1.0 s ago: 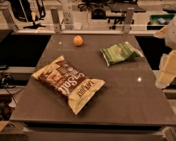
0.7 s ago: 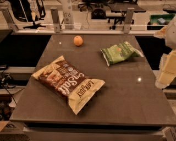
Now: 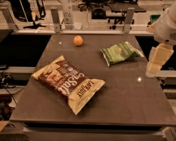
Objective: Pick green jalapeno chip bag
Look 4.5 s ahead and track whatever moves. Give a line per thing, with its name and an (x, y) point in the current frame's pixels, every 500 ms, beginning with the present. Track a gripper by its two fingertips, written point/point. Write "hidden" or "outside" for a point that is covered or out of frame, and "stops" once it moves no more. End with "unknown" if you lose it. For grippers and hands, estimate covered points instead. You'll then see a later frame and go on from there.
green jalapeno chip bag: (121, 53) (121, 53) (121, 53) (121, 53) (121, 53) (121, 53) (121, 53) (120, 53) (120, 52) (120, 46)
robot gripper with yellow fingers: (150, 75)/(147, 29) (143, 67)/(142, 26) (138, 63)/(138, 26) (134, 61)/(135, 28) (133, 62)/(134, 32) (132, 62)/(133, 36) (129, 62)/(131, 39) (128, 58)/(129, 45) (128, 54)/(129, 48) (129, 46)/(128, 41)

